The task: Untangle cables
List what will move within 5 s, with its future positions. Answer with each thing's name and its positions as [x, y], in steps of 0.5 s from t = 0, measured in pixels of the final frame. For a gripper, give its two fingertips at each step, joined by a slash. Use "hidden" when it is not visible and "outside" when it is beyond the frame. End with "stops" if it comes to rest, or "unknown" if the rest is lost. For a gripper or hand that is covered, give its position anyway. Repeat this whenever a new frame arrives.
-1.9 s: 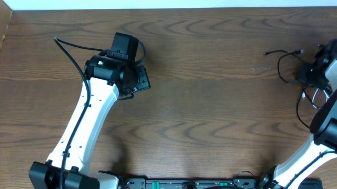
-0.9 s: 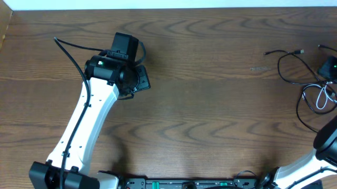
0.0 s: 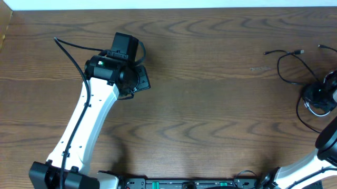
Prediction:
robot's left gripper: [132, 86]/[146, 82] [132, 86]/[146, 82] [134, 78]/[148, 74] [128, 76]/[145, 74] [117, 106]/[138, 105] [117, 109]/[140, 108] [96, 114]/[128, 112] [92, 118]/[124, 116] stops
robot's right gripper: [311, 100]/[311, 100] [310, 99]/[311, 100] [296, 61]/[305, 66] [243, 65]/[267, 62] [243, 99]/[268, 103] [249, 93]/[276, 97] [258, 100]/[288, 103] [256, 112]/[285, 115] [257, 113]/[287, 116] [259, 103]/[290, 102] [256, 99]/[288, 96]

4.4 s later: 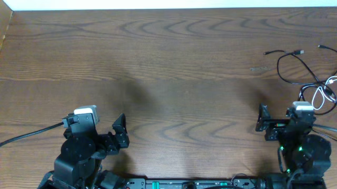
robot's left gripper: [92, 118]/[124, 116] [92, 118]/[124, 116] [92, 118]/[124, 116] [92, 118]/[124, 116] [92, 118]/[124, 116] [92, 118]/[124, 116] [83, 118]/[114, 110] [82, 116]/[108, 106] [86, 106]/[115, 103] [92, 107]/[120, 106] [92, 107]/[121, 106]
robot's right gripper: [261, 104]/[293, 104] [255, 98]/[286, 96] [251, 103]/[281, 101] [248, 107]/[277, 104] stops

